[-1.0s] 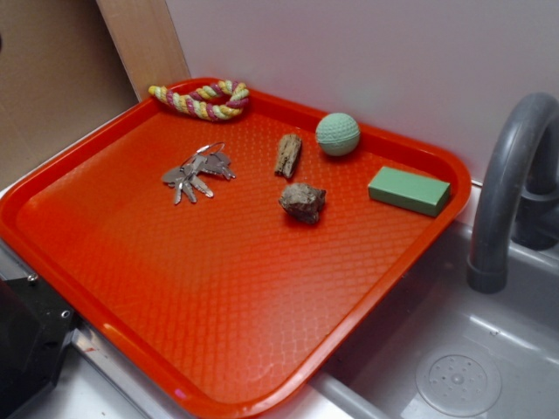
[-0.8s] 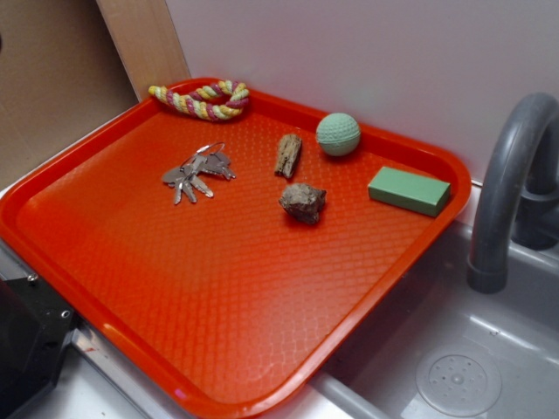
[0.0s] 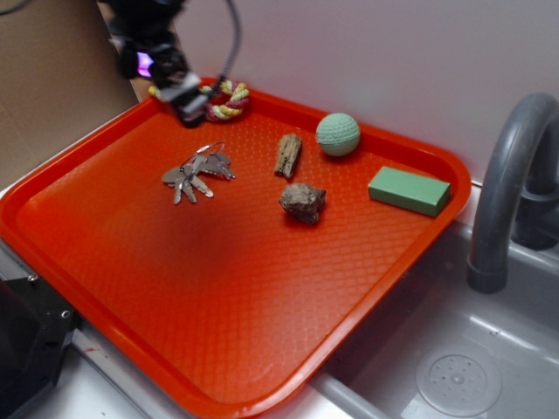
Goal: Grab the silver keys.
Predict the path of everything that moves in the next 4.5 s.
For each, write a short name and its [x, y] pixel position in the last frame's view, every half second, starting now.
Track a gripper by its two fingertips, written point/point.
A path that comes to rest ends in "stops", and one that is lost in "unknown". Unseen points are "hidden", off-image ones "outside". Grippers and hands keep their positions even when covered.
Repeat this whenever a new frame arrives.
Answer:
robot's right gripper: [148, 68]/[183, 101] [202, 107]/[227, 139] [190, 128]/[216, 162] [192, 144]/[218, 178] [177, 165]/[190, 181] [165, 143]/[177, 159] [166, 128]/[194, 162] [208, 137]/[236, 172] [213, 151]/[227, 167] [205, 149]/[212, 158]

